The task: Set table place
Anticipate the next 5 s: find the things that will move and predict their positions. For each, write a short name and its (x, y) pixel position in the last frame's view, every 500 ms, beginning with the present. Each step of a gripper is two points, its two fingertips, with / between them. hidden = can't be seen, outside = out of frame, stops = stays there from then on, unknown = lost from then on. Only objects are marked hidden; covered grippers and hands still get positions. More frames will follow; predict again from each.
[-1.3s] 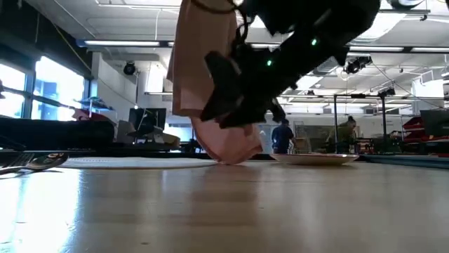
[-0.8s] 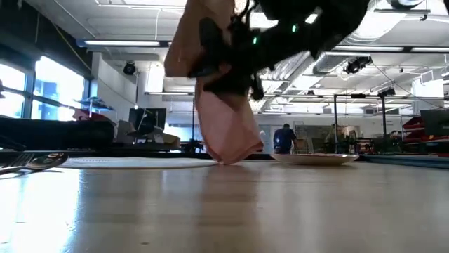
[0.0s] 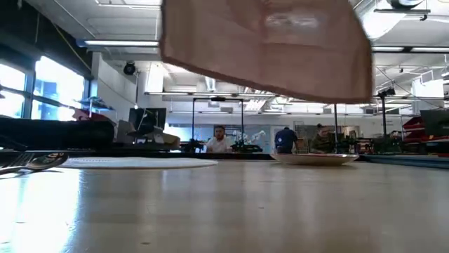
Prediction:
pink cloth napkin: (268, 39) (241, 73) (215, 107) (188, 141) (174, 154) (178, 161) (194, 165) (203, 167) (203, 167) (204, 166) (204, 159)
round white woven placemat: (135, 163) (135, 163) (135, 163) (135, 163) hidden hidden hidden hidden hidden hidden (144, 165)
left gripper: outside outside outside (102, 56)/(105, 53) (96, 54)/(99, 51) (109, 53)/(112, 49) (135, 51)/(138, 47) (154, 39)/(158, 35) (160, 21)/(164, 17) outside outside
right gripper: outside outside outside (197, 90)/(209, 97) (202, 96)/(219, 110) (236, 89)/(252, 102) (291, 73)/(300, 81) (302, 82)/(310, 88) (258, 121)/(273, 132) (230, 118)/(241, 127) (187, 99)/(190, 101)

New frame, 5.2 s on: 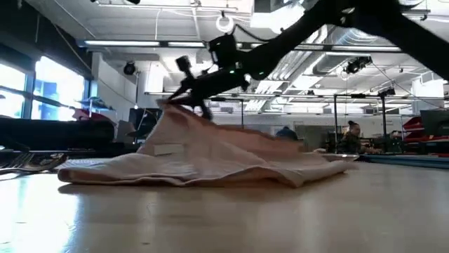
pink cloth napkin: (203, 156) (198, 160) (192, 164) (190, 162) (188, 160) (188, 161) (191, 165) (191, 165) (191, 165) (191, 165) (202, 148)
left gripper: outside outside (128, 18)/(131, 13) outside outside outside outside (180, 56)/(184, 52) (212, 90)/(217, 86) (267, 147)/(274, 142) (259, 126)/(264, 122)
right gripper: (166, 100)/(168, 103) (189, 98)/(197, 102) (213, 95)/(226, 100) (191, 99)/(201, 103) (169, 102)/(175, 106) (152, 103)/(157, 110) (188, 83)/(195, 98) (270, 55)/(278, 69) (327, 40)/(335, 50) (357, 36)/(363, 38) (369, 38)/(375, 40)

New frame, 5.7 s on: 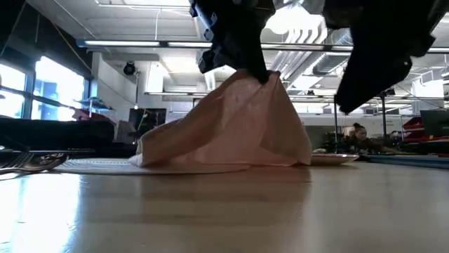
pink cloth napkin: (233, 131) (229, 136) (227, 134) (226, 133) (226, 132) (244, 122) (255, 117) (254, 117) (254, 117) (264, 122) (291, 147)
round white woven placemat: (150, 166) (150, 166) (150, 166) (150, 166) (150, 166) (154, 167) (156, 168) (156, 168) (156, 168) (158, 168) (164, 169)
left gripper: (263, 84)/(267, 81) (245, 96)/(249, 92) (244, 93)/(248, 90) (242, 90)/(246, 87) (244, 87)/(248, 84) (274, 63)/(278, 59) (291, 48)/(295, 45) (290, 49)/(293, 46) (290, 50)/(293, 47) (289, 56)/(293, 51) (291, 82)/(298, 69)
right gripper: (335, 100)/(345, 115) (279, 117)/(295, 129) (260, 130)/(284, 140) (279, 137)/(292, 143) (288, 117)/(296, 124) (282, 101)/(300, 130) (279, 95)/(300, 132) (285, 106)/(301, 130) (280, 108)/(290, 122) (312, 105)/(318, 110) outside

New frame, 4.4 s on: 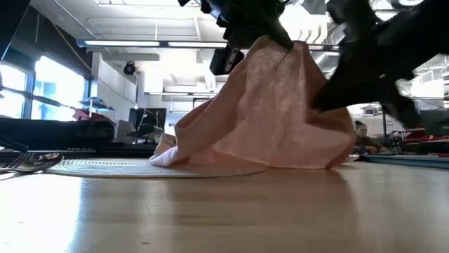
pink cloth napkin: (258, 117) (285, 142) (312, 167) (312, 167) (311, 167) (308, 167) (309, 167) (309, 167) (309, 148) (277, 156) (246, 137)
round white woven placemat: (156, 168) (163, 169) (170, 170) stops
left gripper: (289, 51)/(293, 47) (290, 77)/(297, 66) (292, 103)/(302, 84) (314, 171)/(331, 161) (288, 180)/(295, 176) (252, 170)/(260, 167) (304, 164)/(317, 157) (286, 178)/(296, 174) (270, 115)/(279, 112) (166, 82)/(174, 79) outside

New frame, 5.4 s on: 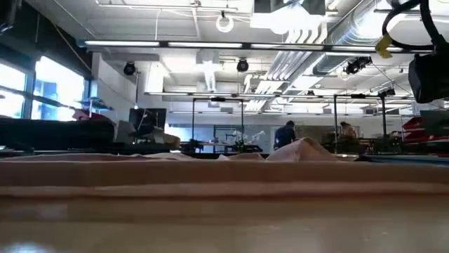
left gripper: outside outside (102, 39)/(109, 33) (148, 52)/(152, 49) (167, 49)/(171, 46) (173, 57)/(177, 53) (178, 64)/(182, 60) (176, 76)/(180, 73) (175, 88)/(179, 85) (184, 119)/(189, 114) (180, 152)/(185, 147)
right gripper: outside outside (361, 97)/(372, 115) (293, 127)/(307, 135) (270, 124)/(283, 131) (272, 131)/(287, 136) (274, 138)/(290, 141) (278, 138)/(293, 138) (290, 135)/(300, 138) (301, 117)/(309, 124) (302, 103)/(311, 111)

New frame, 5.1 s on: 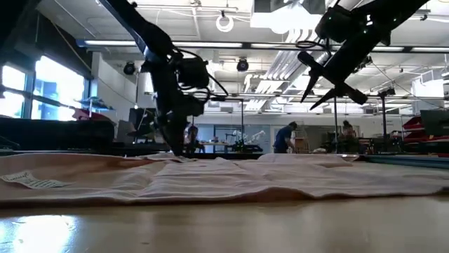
left gripper: (177, 157)/(182, 153) (183, 143)/(187, 140) (192, 161)/(196, 159) (186, 150)/(189, 149) (172, 146)/(175, 144) (152, 145)/(156, 143) (138, 142)/(142, 140) (141, 138)/(145, 136) (142, 137)/(146, 135) stops
right gripper: (301, 102)/(310, 110) (296, 117)/(307, 125) (282, 108)/(292, 118) (283, 108)/(292, 118) (285, 107)/(295, 117) (289, 105)/(298, 114) (294, 110)/(303, 118) (292, 138)/(299, 141) (288, 152)/(295, 152) (288, 155)/(296, 155) (290, 155)/(294, 155)

